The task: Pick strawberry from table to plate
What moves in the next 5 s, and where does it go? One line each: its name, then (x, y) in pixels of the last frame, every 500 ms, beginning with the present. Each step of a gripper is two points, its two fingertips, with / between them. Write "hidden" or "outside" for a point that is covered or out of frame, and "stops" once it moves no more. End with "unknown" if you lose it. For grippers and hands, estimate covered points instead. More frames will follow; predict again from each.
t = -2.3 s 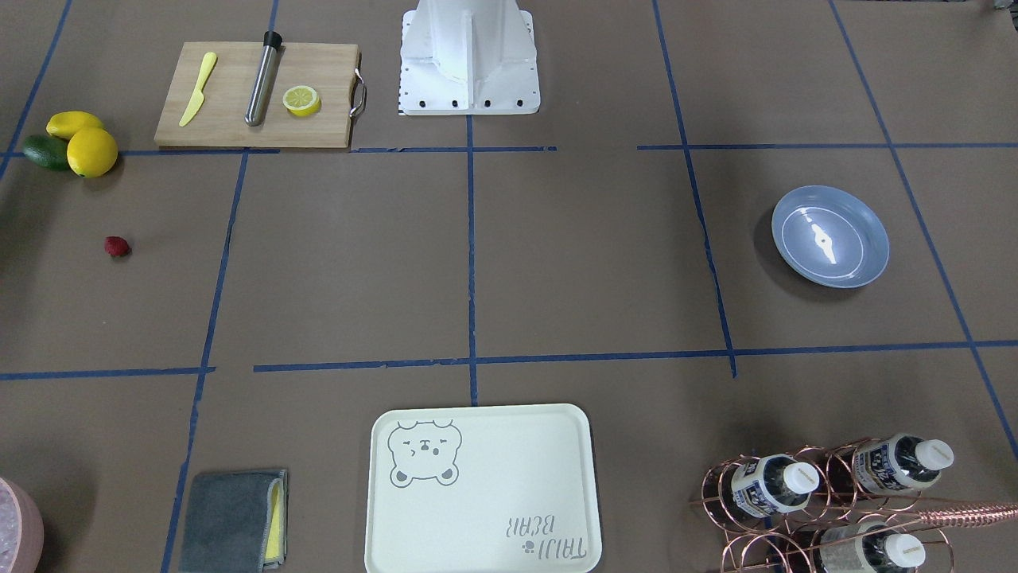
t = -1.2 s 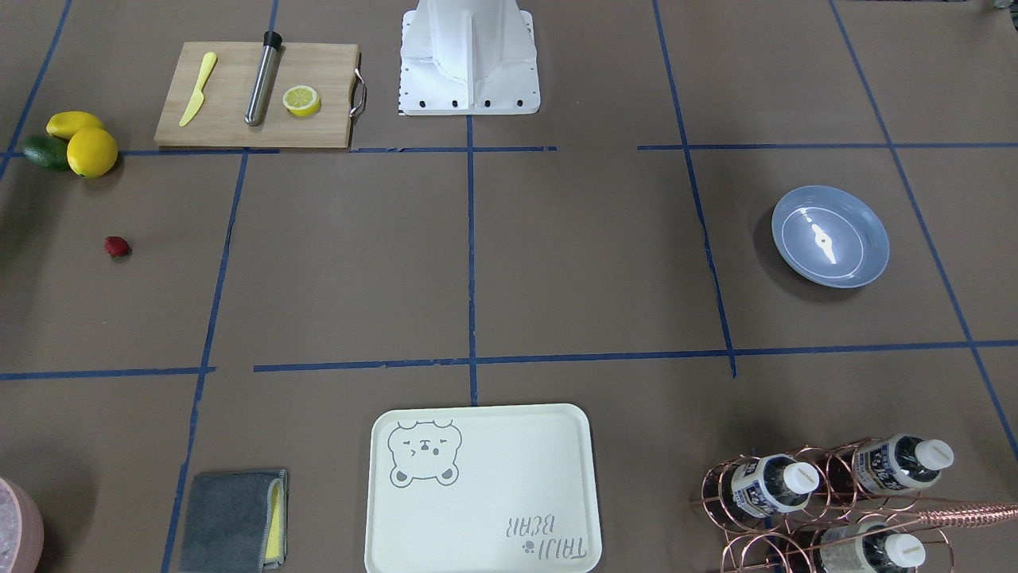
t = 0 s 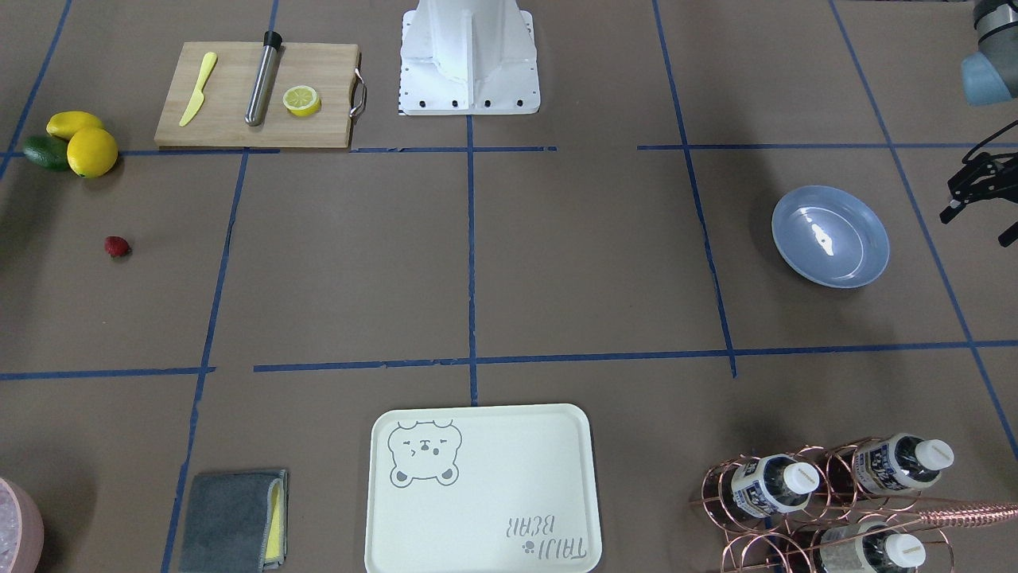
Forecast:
blue plate: (830, 236) (830, 236) (830, 236) (830, 235) (824, 232) (819, 230) (705, 226) (566, 223) (490, 223) (472, 227) (470, 229)
robot's left gripper: (995, 243)/(940, 222) (935, 245)/(902, 236) (918, 246)/(886, 238) (898, 247)/(866, 238) (885, 246)/(859, 238) (862, 243)/(859, 242) (801, 249)/(798, 248) (631, 246)/(629, 245) (530, 228)/(527, 228) (523, 237)/(521, 236) (526, 240)/(524, 240)

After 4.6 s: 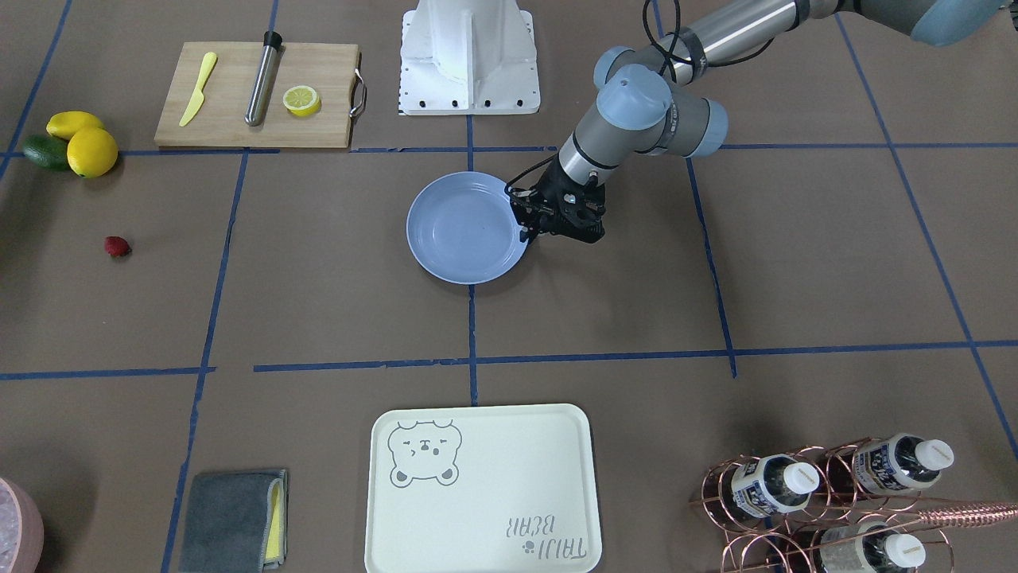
robot's left gripper: (524, 238)/(521, 237) (527, 241)/(524, 240) (540, 246)/(516, 239) (662, 296)/(610, 276) (959, 327)/(885, 307) outside outside stops
robot's right gripper: outside outside outside outside outside outside (37, 242)/outside (119, 244)/(58, 253) (143, 243)/(86, 252) (143, 249)/(92, 257) (142, 249)/(99, 256)

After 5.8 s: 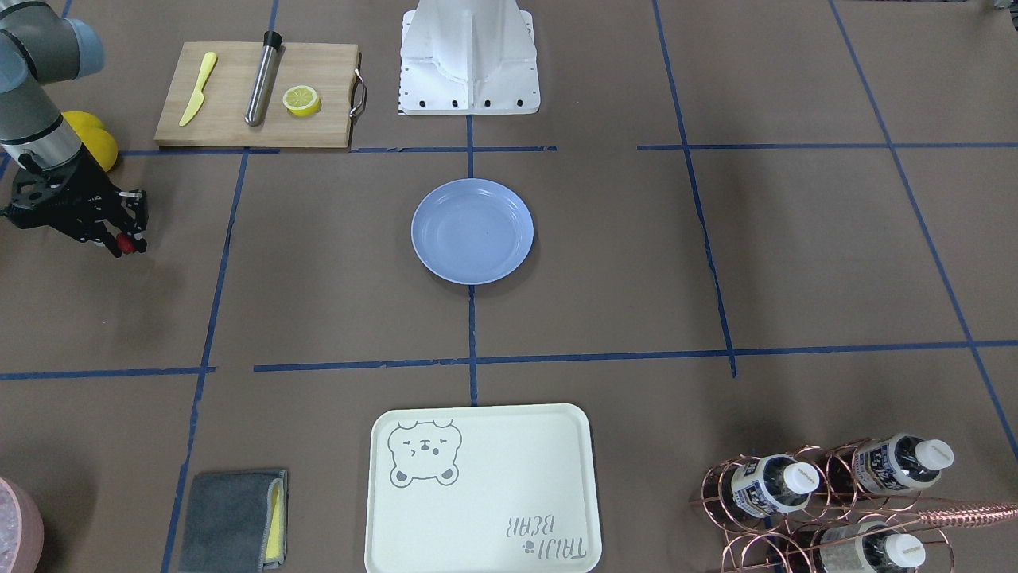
red strawberry: (126, 244) (215, 236) (301, 232) (385, 230) (468, 229) stops
robot's right gripper: (144, 249)/(124, 253) (221, 243)/(201, 246) (382, 222)/(361, 223) (481, 231)/(461, 230) (481, 241)/(462, 240) (483, 239)/(463, 237) (483, 241)/(460, 239) (500, 234)/(447, 230) (415, 245)/(350, 243) (157, 287)/(74, 301) outside

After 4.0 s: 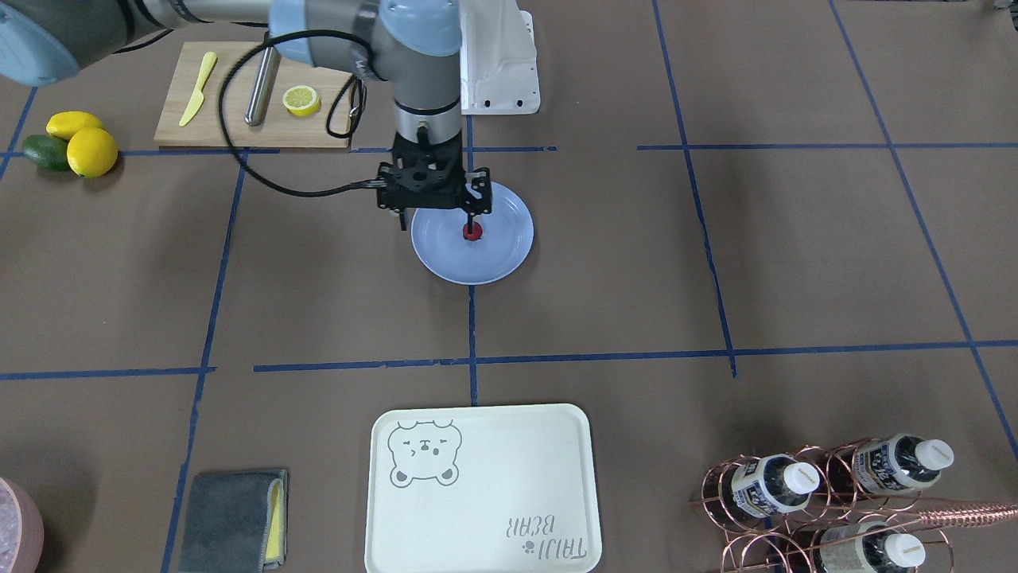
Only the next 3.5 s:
robot's right gripper: (402, 248)/(336, 247) (139, 288)/(55, 303) outside outside outside stops

